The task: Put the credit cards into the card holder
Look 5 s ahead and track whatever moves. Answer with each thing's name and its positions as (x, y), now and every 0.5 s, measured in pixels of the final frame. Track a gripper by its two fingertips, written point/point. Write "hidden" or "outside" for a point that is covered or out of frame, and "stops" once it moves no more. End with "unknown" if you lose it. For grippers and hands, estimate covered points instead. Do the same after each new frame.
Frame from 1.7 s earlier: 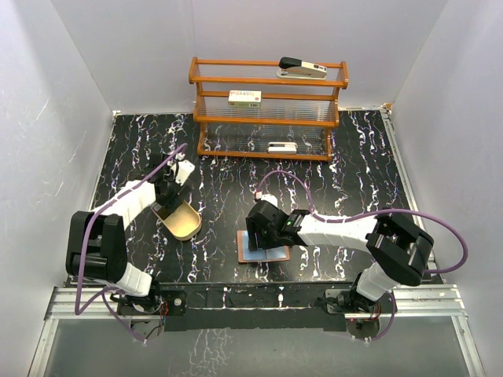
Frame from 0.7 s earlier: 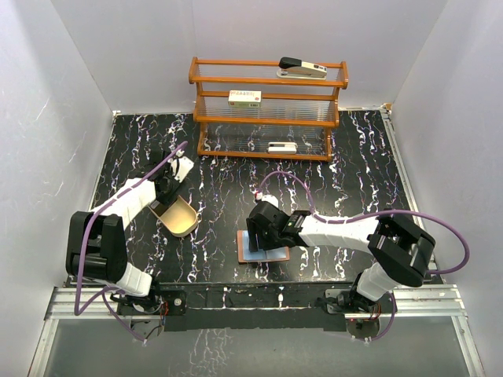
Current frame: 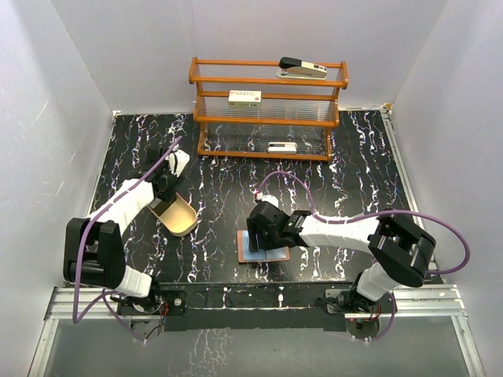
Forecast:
tan oval tray: (173, 213) (173, 212) (174, 212) (178, 210) (191, 208) (218, 202) (244, 195) stops
black credit card: (165, 205) (165, 204) (166, 203) (171, 200) (187, 197) (217, 192) (246, 185) (249, 185) stops
robot's left gripper: (151, 186)/(165, 195) (135, 179)/(155, 174) (146, 219)/(160, 212) (163, 224)/(165, 222) (173, 219)/(175, 218) (204, 207)/(205, 207) (230, 196)/(233, 196) (224, 194)/(240, 193) (223, 240)/(238, 234) (232, 242)/(244, 236) (236, 244)/(247, 238)

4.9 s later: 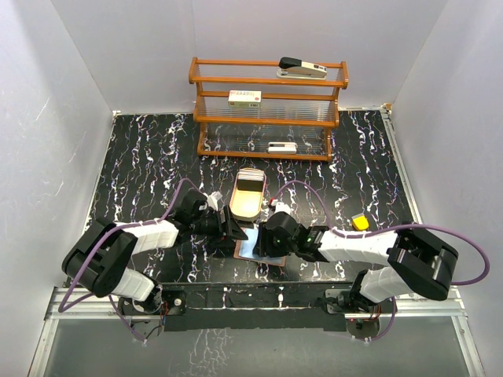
tan oval tray: (248, 194) (248, 194) (248, 194) (248, 194) (248, 194) (249, 192) (250, 189) (252, 186) (253, 181) stops
brown card holder with blue sleeves: (261, 246) (260, 245) (258, 244) (256, 243) (248, 243) stops
black credit card: (250, 185) (250, 185) (250, 185) (250, 185) (250, 185) hidden hidden hidden hidden (252, 190) (253, 223)
robot's left gripper: (236, 244)/(247, 238) (230, 245)/(243, 239) (243, 246)/(247, 244) (237, 240)/(238, 240) (226, 247)/(227, 246) (226, 246)/(227, 246) (226, 246)/(227, 246) (226, 246)/(227, 246) (226, 246)/(227, 246) (230, 242)/(231, 242) (228, 244)/(231, 243)
robot's right gripper: (254, 251)/(264, 250) (255, 250)/(264, 250) (256, 250)/(265, 250) (244, 214)/(258, 209) (243, 183)/(256, 170) (245, 187)/(255, 170) (251, 179)/(258, 166) (253, 173)/(256, 168) (255, 170)/(256, 169) (255, 174)/(256, 173) (256, 223)/(257, 223)

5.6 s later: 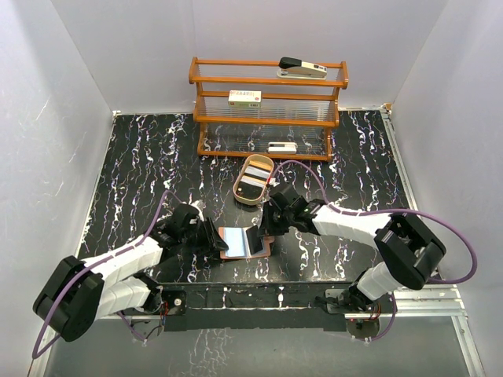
black credit card: (254, 240) (254, 240) (248, 237) (249, 239) (249, 240) (249, 241) (251, 243) (250, 243) (244, 244) stops
robot's right gripper: (258, 233)/(260, 233) (258, 233)/(259, 233) (252, 231)/(253, 231) (254, 234)/(255, 234) (254, 235)/(255, 235) (253, 236)/(255, 237) (253, 235)/(262, 237) (247, 238)/(257, 240) (240, 241)/(249, 242) (238, 240)/(247, 240) (235, 216)/(248, 211)

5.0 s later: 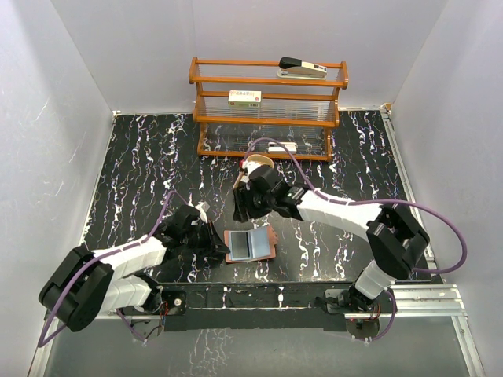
tan oval tray: (254, 180) (254, 180) (254, 180) (254, 180) (254, 180) (254, 180) (255, 180) (256, 179) (258, 179) (263, 182) (268, 185)
robot's right gripper: (235, 216)/(248, 212) (242, 179)/(261, 166) (243, 187)/(259, 168) (247, 184)/(259, 169) (252, 177)/(258, 171) (251, 185)/(267, 165) (250, 181)/(264, 161) (254, 176)/(266, 161) (257, 174)/(269, 159) (260, 176)/(268, 165) (269, 190)/(277, 183)

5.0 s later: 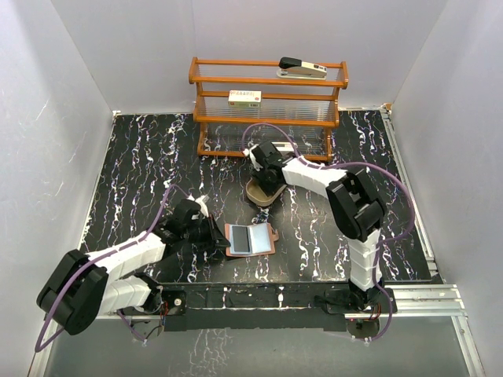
tan oval tray: (269, 185) (277, 196) (280, 202) (281, 205) (281, 205) (279, 205) (278, 205) (275, 205) stops
robot's right gripper: (270, 192)/(279, 185) (271, 212)/(282, 210) (273, 211)/(288, 208) (269, 210)/(281, 207) (258, 211)/(275, 207) (254, 208)/(272, 204) (258, 206)/(267, 204) (257, 206)/(265, 204) (255, 205)/(264, 203) (257, 204)/(264, 202) (259, 201)/(265, 200)

